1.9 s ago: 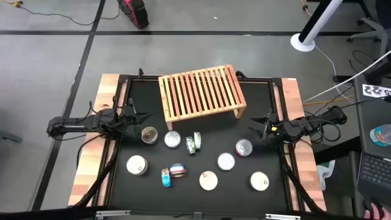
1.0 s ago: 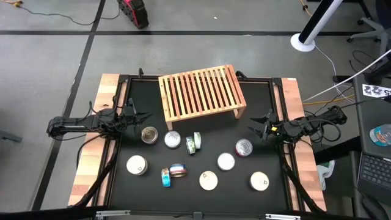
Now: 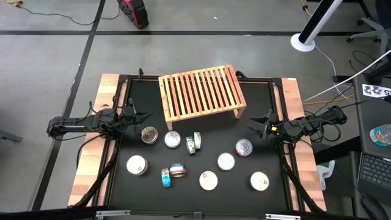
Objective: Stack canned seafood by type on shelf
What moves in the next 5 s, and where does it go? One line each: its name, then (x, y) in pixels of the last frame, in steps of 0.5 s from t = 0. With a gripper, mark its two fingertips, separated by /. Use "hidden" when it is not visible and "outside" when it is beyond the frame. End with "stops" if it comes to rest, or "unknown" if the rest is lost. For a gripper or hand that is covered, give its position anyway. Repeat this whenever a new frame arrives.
left gripper: (153, 114)/(149, 112) (153, 114)/(149, 112) (152, 111)/(149, 109) (150, 105)/(150, 100) (150, 111)/(155, 104) (155, 140)/(166, 132) (159, 169)/(170, 164) (159, 175)/(172, 172) (159, 176)/(173, 175) stops

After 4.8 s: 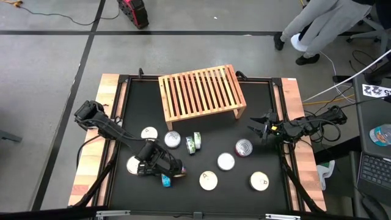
light blue can: (166, 178) (166, 178) (164, 176) (162, 174) (167, 155) (175, 123) (182, 91) (176, 78) hidden hidden hidden
pink and blue can: (178, 170) (178, 170) (178, 170) (179, 170) (178, 170) (175, 171) (171, 171) stops
left gripper: (159, 178)/(173, 177) (161, 178)/(171, 177) (160, 177)/(169, 176) (158, 174)/(167, 175) (163, 157)/(171, 153) (173, 128)/(178, 118) (182, 96)/(181, 85) (176, 84)/(174, 73) (173, 85)/(172, 75) (173, 86)/(172, 75) (174, 90)/(173, 79)

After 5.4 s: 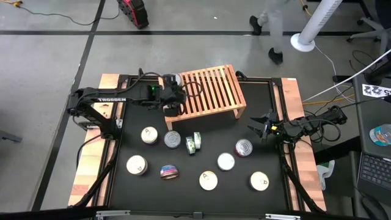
left gripper: (175, 95)/(173, 84) (175, 125)/(175, 112) (166, 158)/(172, 147) (164, 173)/(170, 159) (168, 177)/(170, 162) (169, 178)/(170, 164) (170, 178)/(169, 165) (170, 178)/(169, 166) (165, 176)/(166, 165) (160, 174)/(164, 163) (156, 174)/(162, 164)

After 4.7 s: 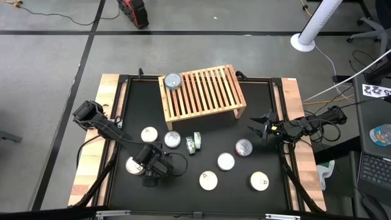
pink and blue can: hidden hidden hidden hidden hidden hidden (185, 152) (195, 126) (201, 97) (198, 96) (197, 96)
left gripper: (158, 174)/(163, 163) (155, 174)/(161, 164) (151, 175)/(159, 165) (152, 176)/(160, 166) (154, 177)/(161, 167) (156, 177)/(163, 167) (173, 163)/(178, 153) (192, 129)/(195, 121) (198, 100)/(199, 92) (196, 99)/(197, 91) (195, 100)/(197, 90)

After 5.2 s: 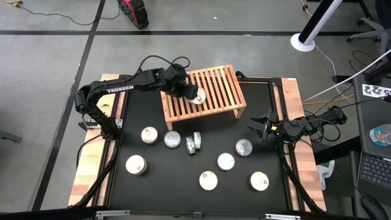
left gripper: (194, 100)/(197, 89) (188, 98)/(193, 87) (173, 103)/(177, 90) (162, 114)/(166, 101) (174, 131)/(180, 121) (185, 144)/(195, 141) (185, 146)/(196, 143) (184, 146)/(195, 143) (184, 145)/(193, 143) (183, 143)/(192, 142) (182, 141)/(190, 139)

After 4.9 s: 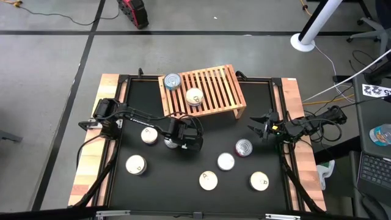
green label can: (186, 141) (185, 133) (185, 125) (180, 105) (178, 97) stops
left gripper: (181, 142)/(190, 141) (182, 135)/(189, 131) (183, 129)/(187, 121) (179, 110)/(181, 100) (177, 102)/(177, 93) (176, 103)/(176, 94) (175, 106)/(174, 95) (175, 114)/(176, 101) (182, 128)/(188, 117) (190, 143)/(199, 136) (192, 147)/(204, 144)

